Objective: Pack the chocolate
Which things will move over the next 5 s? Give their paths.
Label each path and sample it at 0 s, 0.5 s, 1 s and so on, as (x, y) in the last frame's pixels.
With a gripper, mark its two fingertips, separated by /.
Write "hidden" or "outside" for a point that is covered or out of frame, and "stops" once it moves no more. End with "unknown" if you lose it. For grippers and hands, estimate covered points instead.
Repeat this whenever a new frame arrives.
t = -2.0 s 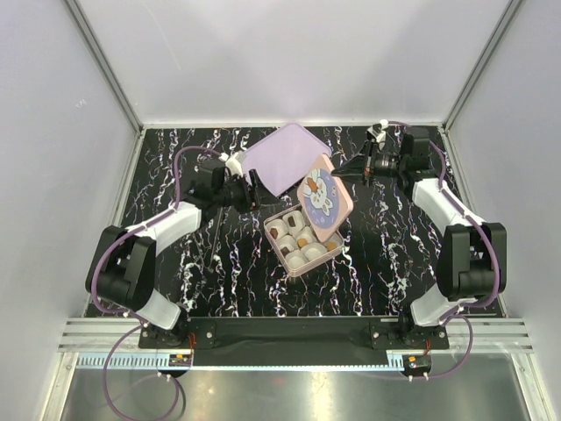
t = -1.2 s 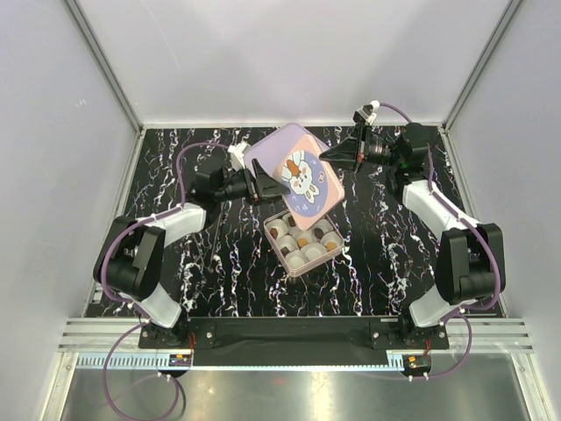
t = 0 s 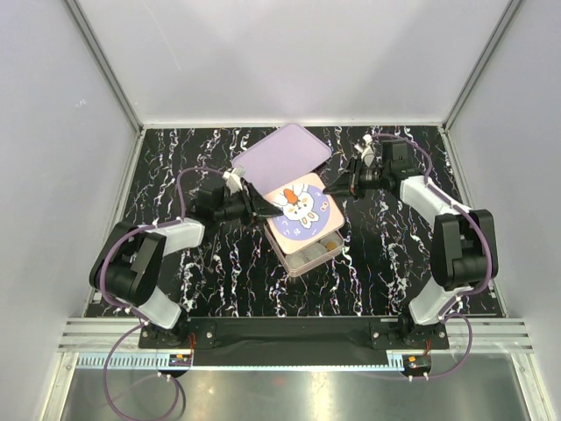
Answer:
pink tin lid with rabbit picture: (303, 213) (303, 230) (303, 233) (303, 233) (302, 234) stops
robot's left gripper: (278, 217)/(283, 212) (276, 231)/(283, 226) (274, 236)/(285, 231) (268, 236)/(281, 231) (264, 228)/(279, 225) (254, 222)/(270, 218) (252, 222)/(259, 219) (247, 234)/(248, 234) (255, 238)/(256, 237) (250, 202)/(258, 200) (262, 206)/(270, 205)
robot's right gripper: (324, 193)/(325, 194) (324, 211)/(325, 212) (324, 214)/(325, 215) (324, 214)/(325, 215) (323, 215)/(325, 217) stops

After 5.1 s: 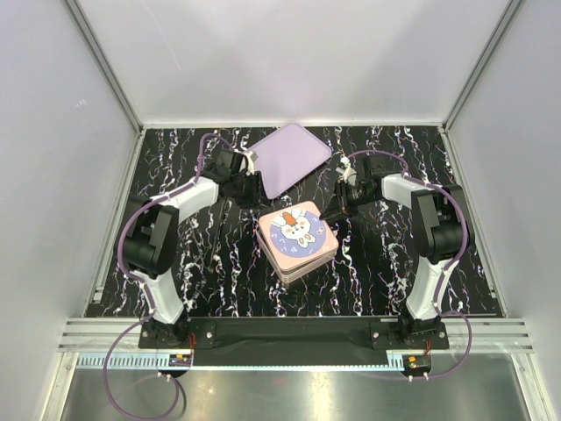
robot's right gripper: (322, 219)/(324, 220) (322, 218)/(325, 219) (322, 219)/(324, 220) (322, 219)/(324, 219) (322, 219)/(325, 219) (321, 218)/(325, 219) (319, 216)/(323, 217) (319, 217)/(323, 218) (318, 208)/(323, 209) (309, 213)/(316, 214) (306, 214)/(313, 215)

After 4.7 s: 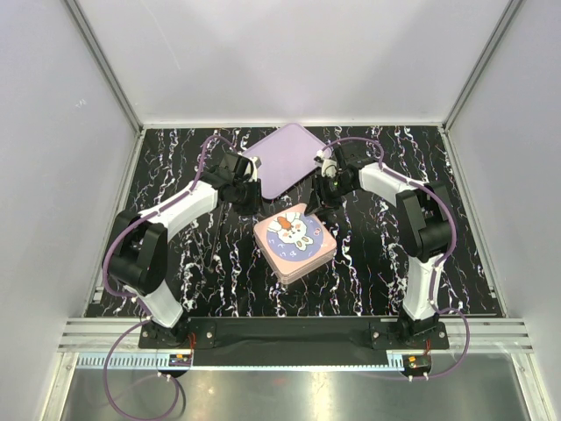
robot's left gripper: (261, 215)/(265, 215) (256, 215)/(261, 215) (263, 232)/(268, 232) (263, 236)/(267, 235) (264, 236)/(268, 236) (264, 222)/(270, 222) (269, 199)/(270, 199) (280, 210)/(281, 210) (282, 215)/(283, 215) stops
robot's right gripper: (306, 214)/(313, 215) (307, 215)/(313, 215) (308, 217)/(314, 217) (309, 217)/(317, 217) (316, 208)/(327, 208) (312, 214)/(322, 214) (316, 247)/(324, 246) (312, 277)/(315, 276) (309, 272)/(309, 272) (310, 264)/(310, 264) (308, 266)/(309, 266)

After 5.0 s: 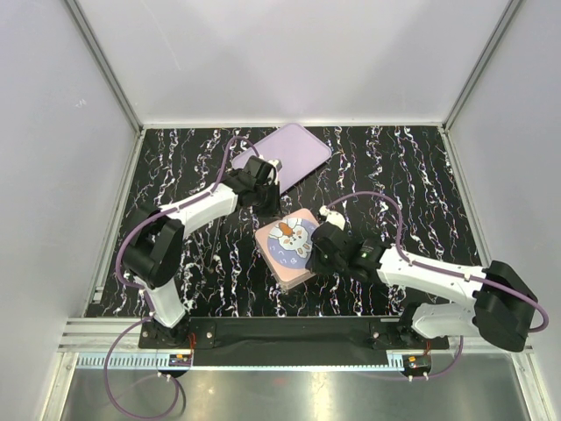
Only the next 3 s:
robot's left gripper: (281, 217)/(282, 217) (274, 211)/(276, 212) (270, 233)/(272, 233) (277, 234)/(279, 234) (260, 220)/(263, 219) (221, 187)/(250, 191) (211, 190)/(238, 199)
robot's right gripper: (308, 266)/(309, 266) (306, 264)/(307, 264) (288, 260)/(288, 260) (294, 272)/(295, 272) (299, 252)/(300, 252) (316, 211)/(349, 212) (360, 212)/(393, 217)

